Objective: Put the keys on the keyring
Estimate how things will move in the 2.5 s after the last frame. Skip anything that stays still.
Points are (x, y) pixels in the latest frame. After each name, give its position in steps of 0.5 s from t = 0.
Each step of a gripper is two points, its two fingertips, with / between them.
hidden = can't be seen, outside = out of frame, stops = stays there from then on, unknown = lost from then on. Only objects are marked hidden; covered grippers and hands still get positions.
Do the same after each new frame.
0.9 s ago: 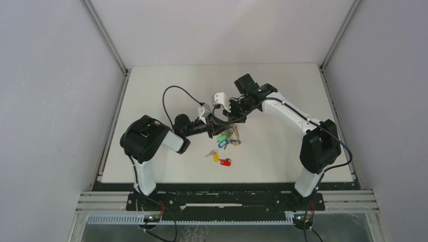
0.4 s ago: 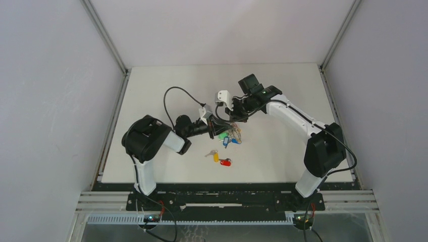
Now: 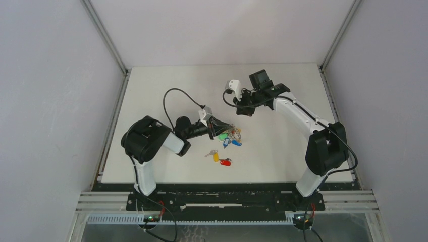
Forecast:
keyring with colorful tagged keys: (231, 136) (228, 129) (231, 123) stops
robot's left gripper: (231, 126)/(231, 126) (226, 111)/(227, 112) (207, 101)/(220, 109) (170, 110)/(187, 110) (132, 122)/(153, 120) (133, 127)/(154, 125)
robot's right gripper: (237, 114)/(237, 113) (246, 111)/(251, 107) (263, 111)/(276, 107) (288, 114)/(312, 114) (300, 126)/(325, 128) (297, 128)/(322, 129)

